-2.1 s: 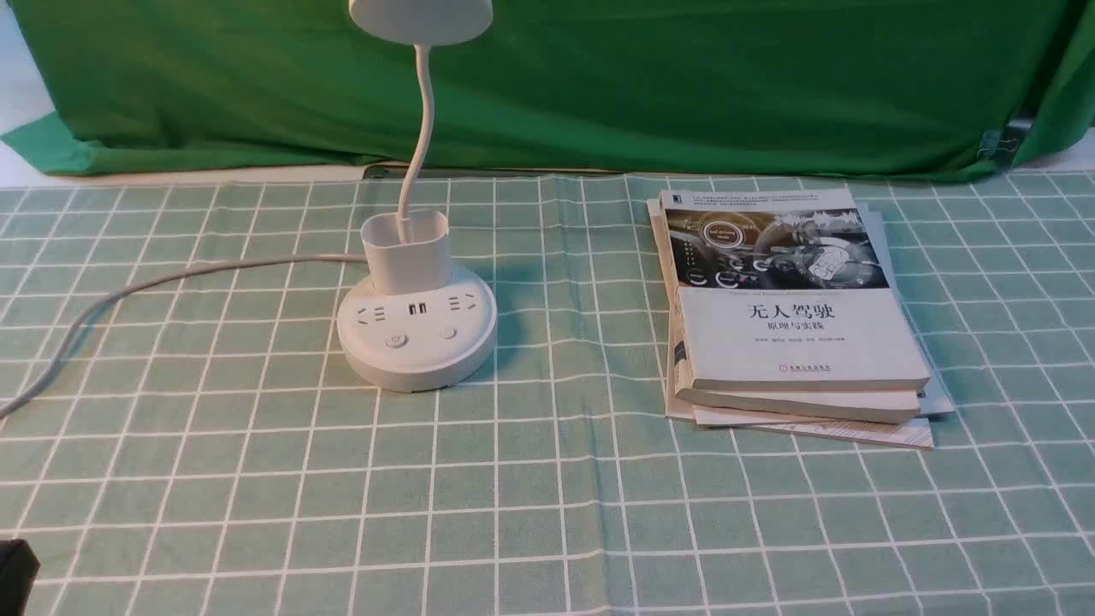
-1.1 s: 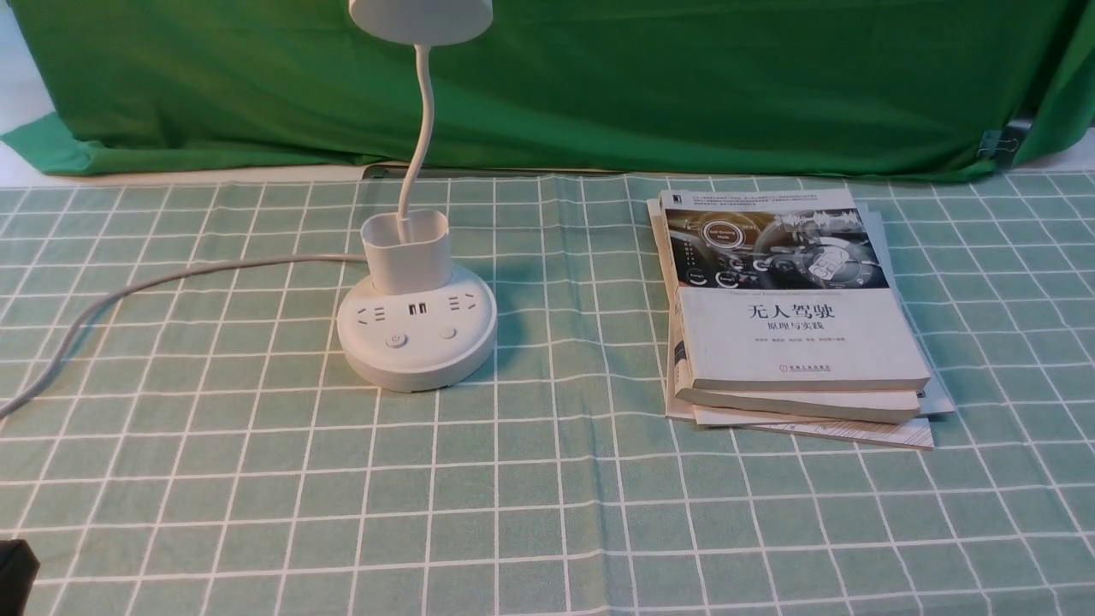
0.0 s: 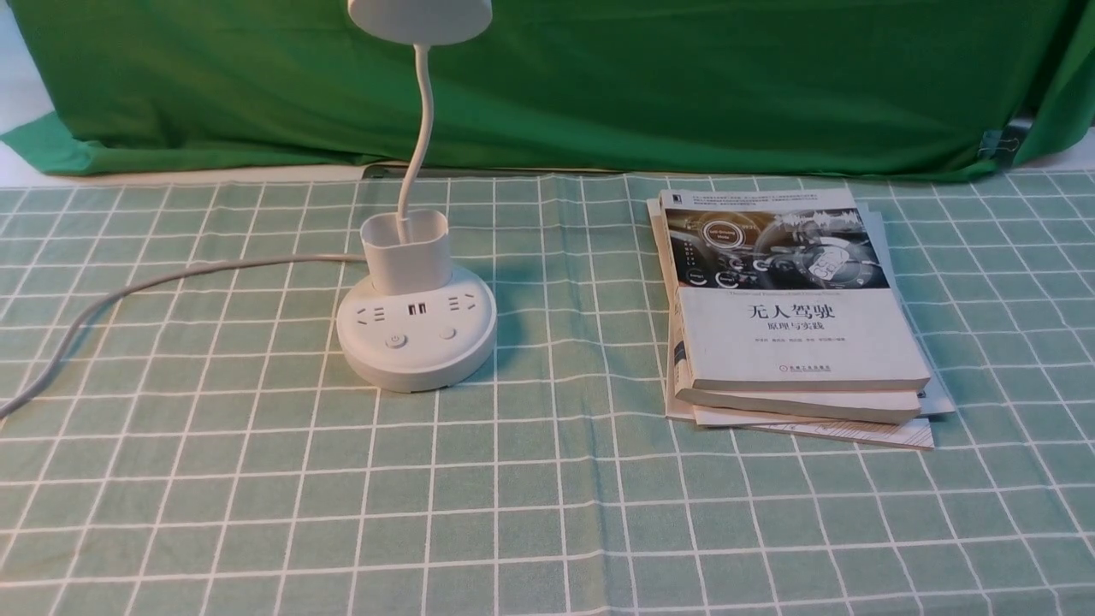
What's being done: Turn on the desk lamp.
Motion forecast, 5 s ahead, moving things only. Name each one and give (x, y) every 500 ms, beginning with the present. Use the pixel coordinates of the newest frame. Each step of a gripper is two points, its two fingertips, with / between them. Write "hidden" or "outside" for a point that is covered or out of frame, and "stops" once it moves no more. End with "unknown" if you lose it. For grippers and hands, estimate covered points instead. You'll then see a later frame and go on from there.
robot's left gripper: outside outside (343, 379)/(346, 379) (464, 307)/(467, 307) (474, 306)/(476, 307) (471, 315)/(473, 316) (474, 317)/(476, 318) (476, 322)/(478, 322) (469, 361)/(472, 362) (292, 266)/(296, 267) (218, 480)/(221, 481)

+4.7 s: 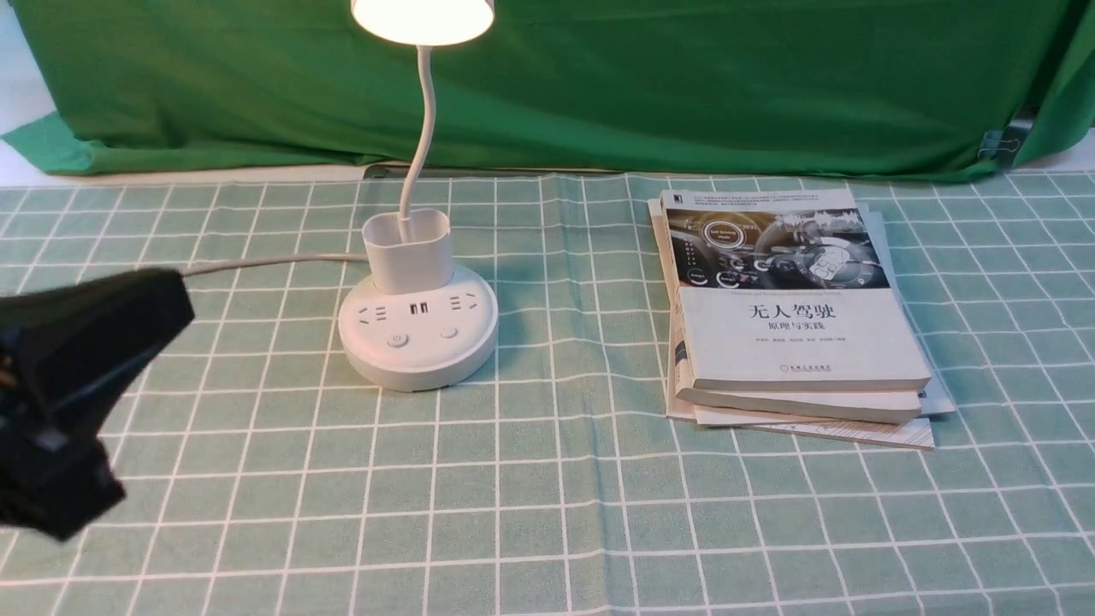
robot's left gripper: (205, 292)/(209, 293) (222, 499)/(225, 501) outside (27, 554)/(32, 554) stops

